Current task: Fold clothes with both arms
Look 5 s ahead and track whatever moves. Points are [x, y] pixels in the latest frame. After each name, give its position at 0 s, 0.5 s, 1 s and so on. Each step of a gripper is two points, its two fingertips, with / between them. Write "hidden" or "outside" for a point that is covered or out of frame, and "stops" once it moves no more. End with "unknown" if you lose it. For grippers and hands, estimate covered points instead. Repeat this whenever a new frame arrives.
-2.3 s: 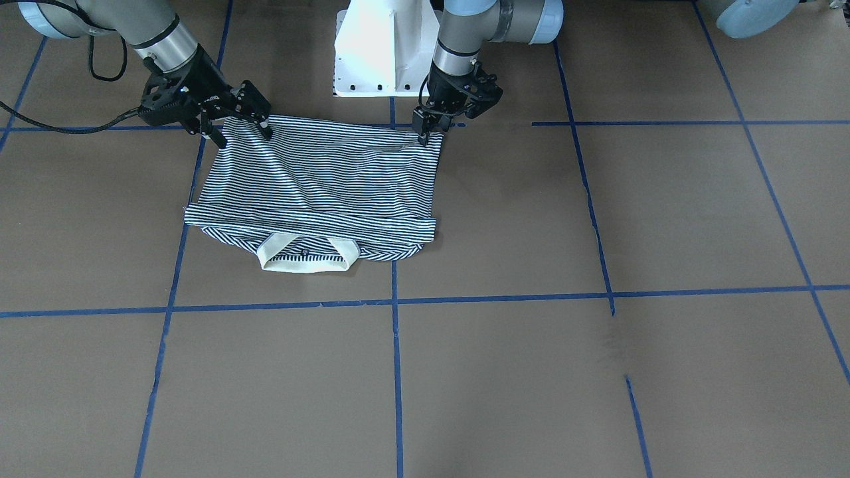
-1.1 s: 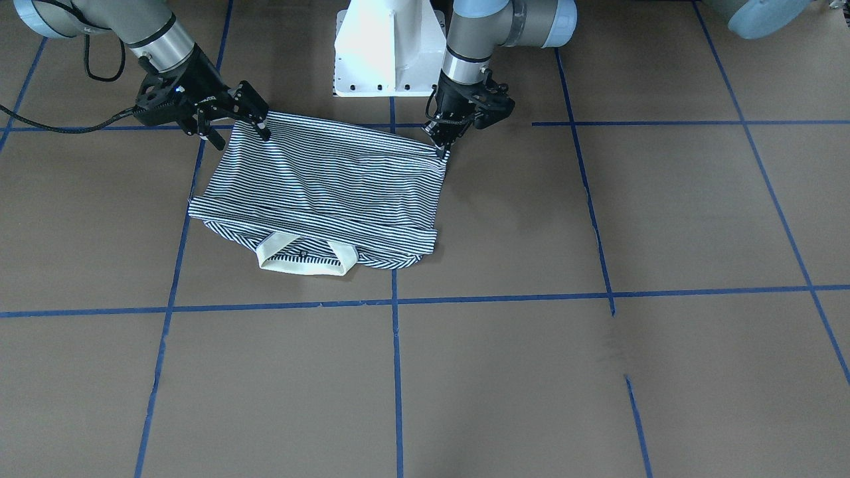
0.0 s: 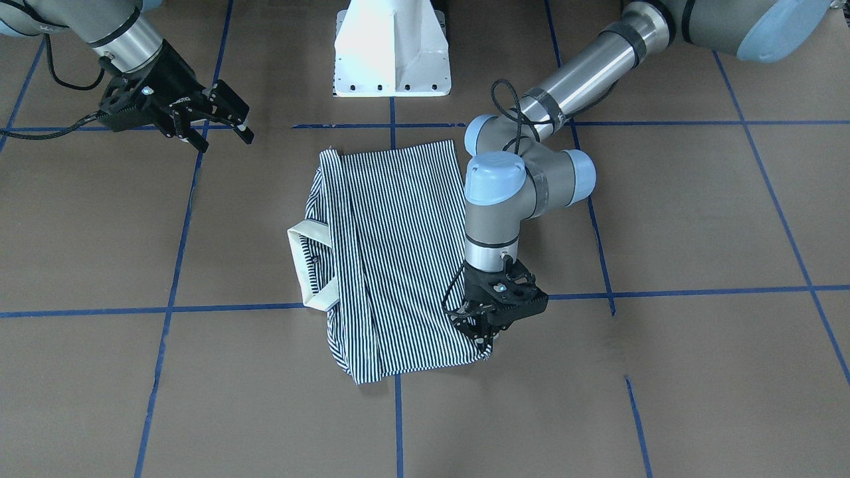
robot's left gripper: [485, 348]/[484, 349] [466, 372]/[465, 372] [478, 384]/[459, 386] [536, 380]/[483, 386] [572, 293]/[520, 294] [559, 253]/[506, 252] [556, 251]/[504, 251] [555, 252]/[504, 253] [554, 255]/[503, 255] [552, 258]/[502, 258] [549, 262]/[499, 261]
robot's right gripper: [251, 142]/[209, 150] [251, 145]/[209, 154] [251, 149]/[209, 158] [266, 169]/[223, 175] [331, 180]/[283, 179] [374, 173]/[328, 169] [373, 168]/[329, 166] [364, 172]/[321, 170] [358, 174]/[316, 172] [349, 176]/[306, 175] [328, 176]/[284, 175]

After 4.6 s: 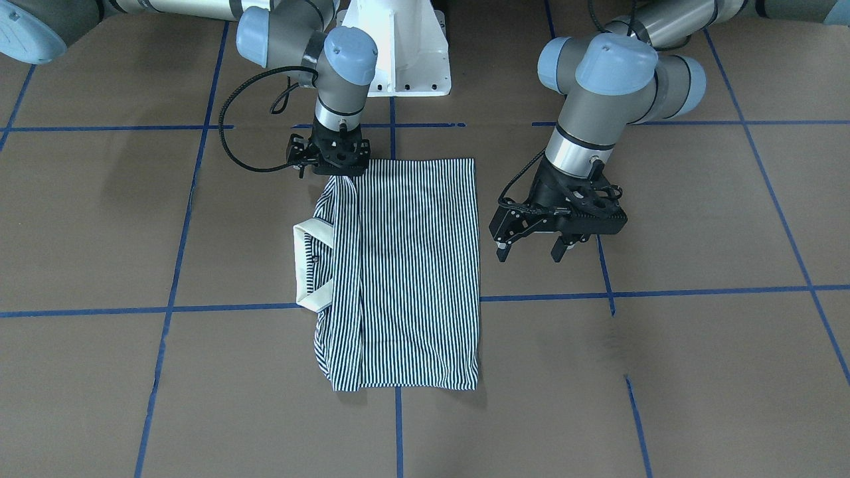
robot's left gripper: [552, 259]/[501, 258] [549, 262]/[499, 261] [547, 262]/[497, 260] [547, 262]/[497, 260] [548, 263]/[498, 261] [549, 265]/[499, 263] [547, 265]/[498, 263] [547, 269]/[498, 267] [546, 275]/[498, 273] stops
robot's right gripper: [347, 177]/[303, 175] [324, 177]/[279, 175] [310, 183]/[263, 182] [350, 201]/[303, 203] [355, 204]/[311, 206] [348, 199]/[305, 201] [344, 199]/[301, 201] [342, 202]/[298, 204] [339, 205]/[295, 206] [328, 210]/[284, 211] [288, 216]/[242, 218]

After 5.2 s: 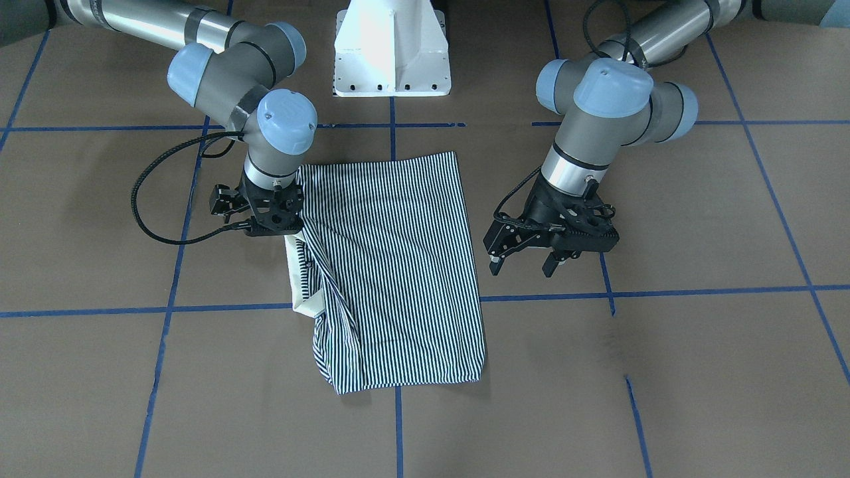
robot's left gripper: [543, 274]/[494, 272] [542, 273]/[493, 270] [539, 268]/[491, 265] [540, 268]/[491, 264] [538, 268]/[490, 264] [537, 268]/[488, 264] [531, 256]/[484, 254] [487, 186]/[449, 198] [456, 140]/[426, 161] [461, 145]/[433, 167] [460, 147]/[435, 169]
robot's right gripper: [278, 218]/[230, 220] [315, 241]/[265, 246] [363, 282]/[316, 291] [354, 289]/[307, 298] [322, 304]/[273, 315] [242, 336]/[185, 353] [275, 322]/[216, 339] [293, 247]/[239, 257] [292, 217]/[239, 224] [297, 213]/[244, 221] [299, 212]/[246, 220]

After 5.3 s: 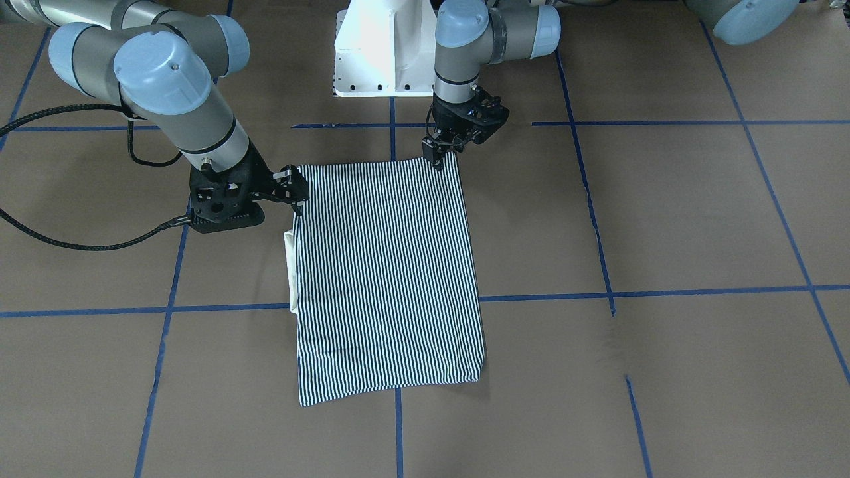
robot's left gripper: [458, 150]/[436, 169] [448, 164]/[446, 165] [445, 157]/[445, 157] stops
robot's right gripper: [299, 212]/[246, 220] [298, 212]/[246, 220] [304, 208]/[253, 211] [343, 185]/[301, 172] [359, 176]/[326, 154] [357, 183]/[327, 159] [351, 185]/[323, 159] [347, 187]/[320, 161] stops

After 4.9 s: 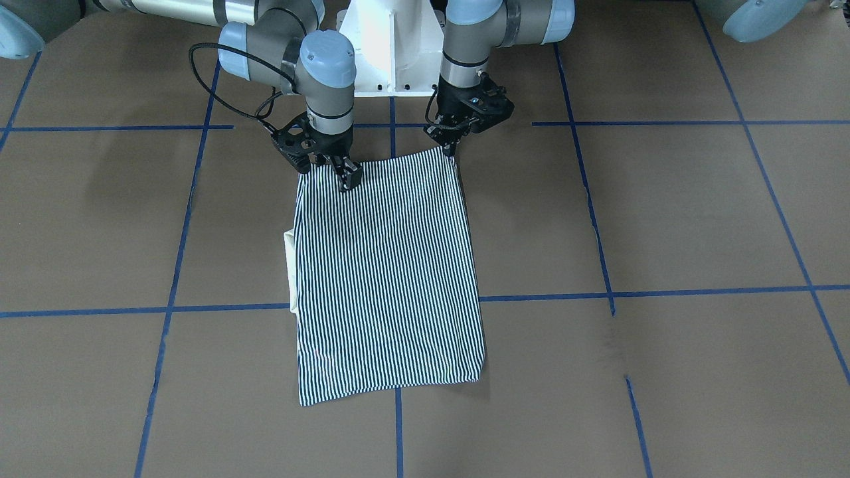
striped shirt with white collar: [385, 276] [385, 275] [385, 274] [385, 273] [387, 268] [392, 252] [398, 236] [400, 241] [401, 256] stops
robot's left gripper: [448, 155]/[448, 155] [448, 155]/[448, 155] [449, 155]/[448, 155] [448, 155]/[448, 155] [446, 138]/[445, 139] [445, 96]/[444, 97] [458, 108]/[457, 108] [469, 157]/[468, 157] [473, 199]/[473, 199] [477, 242]/[476, 243] [565, 329]/[533, 356]
robot's right gripper: [346, 190]/[322, 165] [340, 186]/[326, 171] [341, 182]/[331, 172] [341, 178]/[340, 176] [342, 167]/[341, 166] [356, 122]/[354, 121] [361, 165]/[359, 164] [378, 233]/[377, 232] [377, 266]/[375, 265] [378, 289]/[375, 287] [365, 365]/[333, 342]

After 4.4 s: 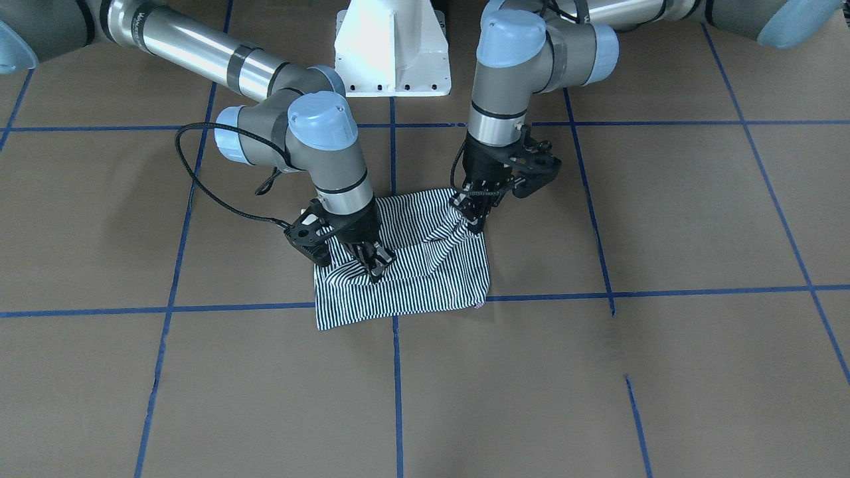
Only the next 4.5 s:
robot's left gripper: [475, 229]/[474, 229] [554, 324]/[525, 348] [582, 320]/[541, 348] [601, 311]/[558, 337] [603, 311]/[560, 337] [603, 310]/[561, 335] [631, 317]/[586, 341] [773, 305]/[713, 314] outside outside
robot's right gripper: [377, 281]/[375, 279] [367, 360]/[339, 339] [382, 335]/[334, 316] [423, 267]/[374, 265] [412, 288]/[365, 290] [361, 345]/[311, 351] [285, 386]/[223, 399] [60, 370]/outside outside outside

